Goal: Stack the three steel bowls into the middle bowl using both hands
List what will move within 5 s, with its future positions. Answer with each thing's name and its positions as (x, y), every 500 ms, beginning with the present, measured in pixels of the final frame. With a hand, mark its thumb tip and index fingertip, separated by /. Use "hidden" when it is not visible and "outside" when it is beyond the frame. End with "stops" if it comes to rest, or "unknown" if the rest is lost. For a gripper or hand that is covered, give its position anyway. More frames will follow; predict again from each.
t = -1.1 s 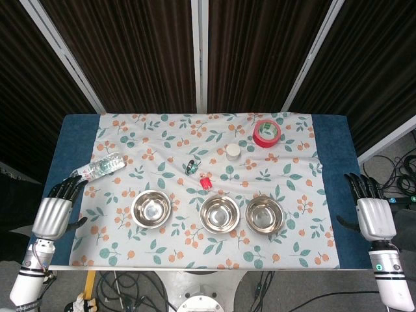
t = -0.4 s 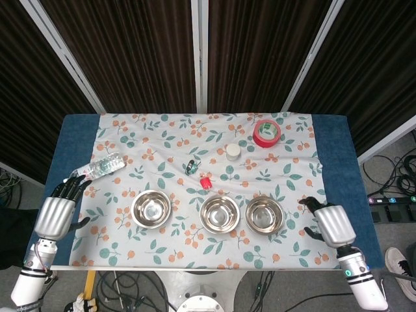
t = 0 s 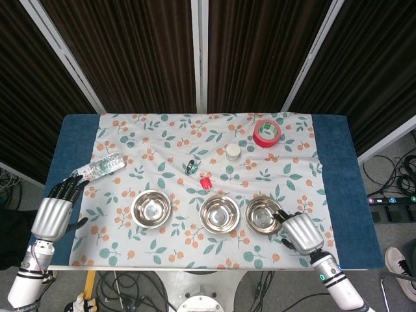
steel bowl: (265, 214) (265, 214) (265, 214) (265, 208) (256, 201) (229, 204) (220, 213) stops
left robot hand: (87, 218)/(88, 180) (84, 217)/(84, 180) (80, 216)/(79, 178) (80, 214)/(77, 177) (80, 214)/(77, 176) (76, 214)/(73, 176) (77, 216)/(77, 179) (98, 229)/(107, 196) (132, 244)/(150, 223) (145, 234)/(158, 220) (149, 230)/(158, 217)
right robot hand: (283, 240)/(274, 216) (273, 239)/(263, 217) (269, 233)/(262, 215) (268, 227)/(263, 214) (260, 220)/(255, 208) (237, 225)/(228, 210) (246, 236)/(223, 203) (272, 218)/(256, 175) (310, 200)/(310, 151) (321, 201)/(325, 154) (324, 201)/(330, 154)

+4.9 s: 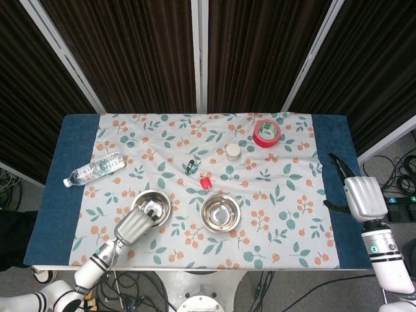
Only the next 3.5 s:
steel bowl: (151, 209) (151, 209) (155, 209) (167, 204) (203, 209) (216, 210) (219, 213) (220, 213)
left robot hand: (149, 230)/(158, 218) (152, 228)/(160, 216) (155, 228)/(161, 215) (165, 225)/(171, 211) (203, 229)/(209, 215) (215, 229)/(221, 214) (199, 219)/(206, 203) (173, 203)/(180, 186)
right robot hand: (324, 201)/(329, 154) (326, 201)/(332, 154) (329, 201)/(336, 154) (331, 199)/(340, 152) (350, 190)/(367, 152) (355, 189)/(372, 152) (353, 191)/(370, 155) (350, 194)/(365, 157)

